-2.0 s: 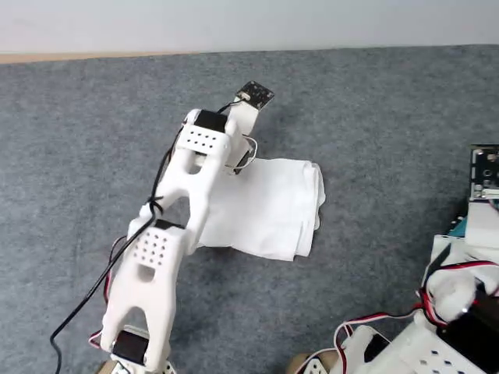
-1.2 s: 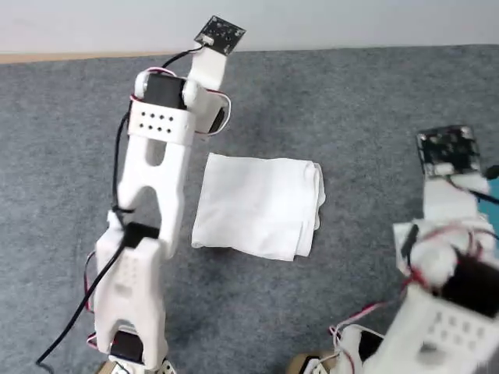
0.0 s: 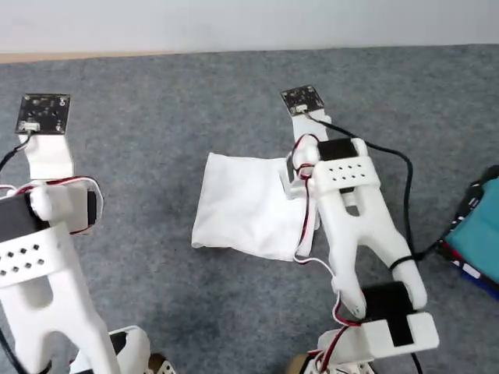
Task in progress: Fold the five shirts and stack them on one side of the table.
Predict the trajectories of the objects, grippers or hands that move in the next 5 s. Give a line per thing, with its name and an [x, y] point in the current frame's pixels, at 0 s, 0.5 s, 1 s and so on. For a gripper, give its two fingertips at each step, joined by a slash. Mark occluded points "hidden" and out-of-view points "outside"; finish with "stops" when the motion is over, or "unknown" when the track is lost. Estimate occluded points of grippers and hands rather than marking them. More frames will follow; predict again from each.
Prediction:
folded white shirt: [259, 206] [259, 206] [259, 206] [260, 202] [263, 197] [270, 196] stops
right gripper: [307, 192]/[303, 161] [306, 188]/[301, 158] [309, 185]/[305, 161] [308, 175]/[305, 159] [307, 160]/[306, 153] [317, 159]/[316, 153] [313, 158]/[311, 151] [311, 167]/[308, 158] [306, 184]/[302, 172] [311, 222]/[307, 205] [291, 228]/[284, 208]

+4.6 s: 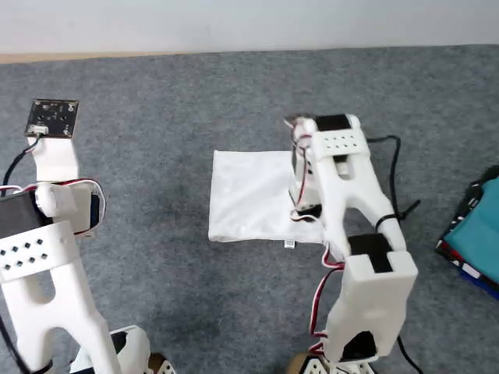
folded white shirt: [270, 196] [270, 196] [270, 196] [269, 198] [269, 200] [268, 202] [268, 202] [268, 202] [283, 200] [309, 192] [317, 181]
right gripper: [313, 230]/[309, 213] [286, 227]/[278, 206] [258, 224]/[247, 200] [269, 219]/[260, 192] [279, 215]/[273, 183] [290, 210]/[286, 175] [292, 207]/[291, 177] [294, 204]/[293, 184] [311, 198]/[309, 188] [337, 185]/[332, 176] [343, 169]/[335, 158]

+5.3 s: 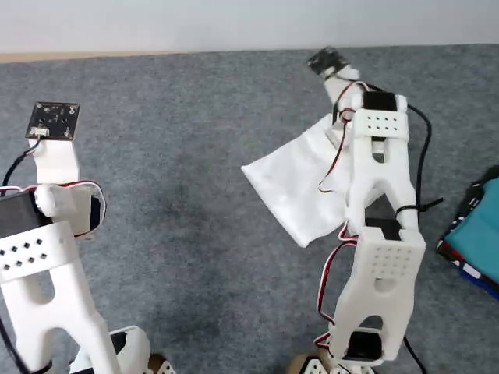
folded white shirt: [318, 179] [318, 179] [318, 179] [318, 179] [318, 179] [318, 179] [317, 180] [317, 180] [318, 178] [315, 181] [384, 159]
right gripper: [351, 158]/[340, 140] [350, 159]/[350, 136] [348, 165]/[358, 143] [337, 190]/[354, 165] [321, 194]/[342, 165] [319, 194]/[339, 166] [318, 193]/[336, 168] [316, 192]/[333, 169] [320, 188]/[327, 178] [324, 199]/[330, 190] [387, 150]/[392, 143]

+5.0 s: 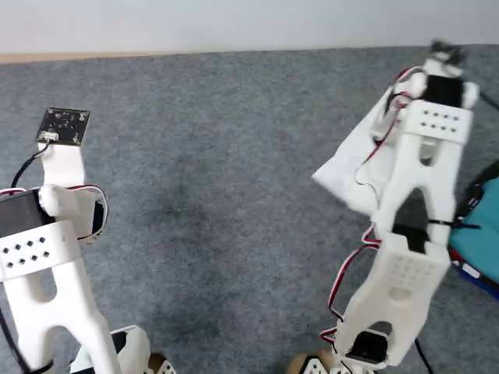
folded white shirt: [384, 159] [430, 178] [477, 197] [497, 221] [497, 231] stops

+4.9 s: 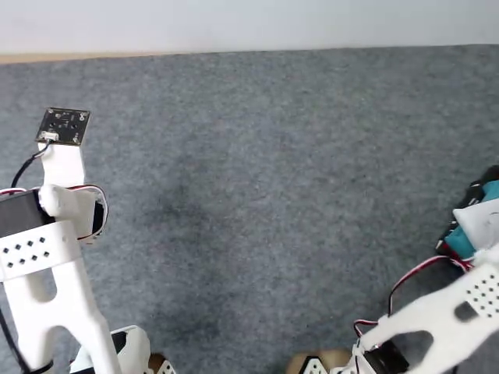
left gripper: [87, 240]/[89, 229] [87, 240]/[89, 229] [88, 243]/[91, 232] [94, 247]/[95, 235] [110, 239]/[110, 227] [126, 236]/[125, 225] [143, 243]/[144, 235] [151, 244]/[152, 236] [151, 256]/[153, 249] stops
right gripper: outside outside outside [476, 207]/[489, 193] [431, 233]/[445, 216] [380, 256]/[388, 239] [350, 264]/[354, 255] [336, 273]/[338, 265] [341, 282]/[344, 273] [350, 285]/[353, 277] [352, 286]/[355, 277]

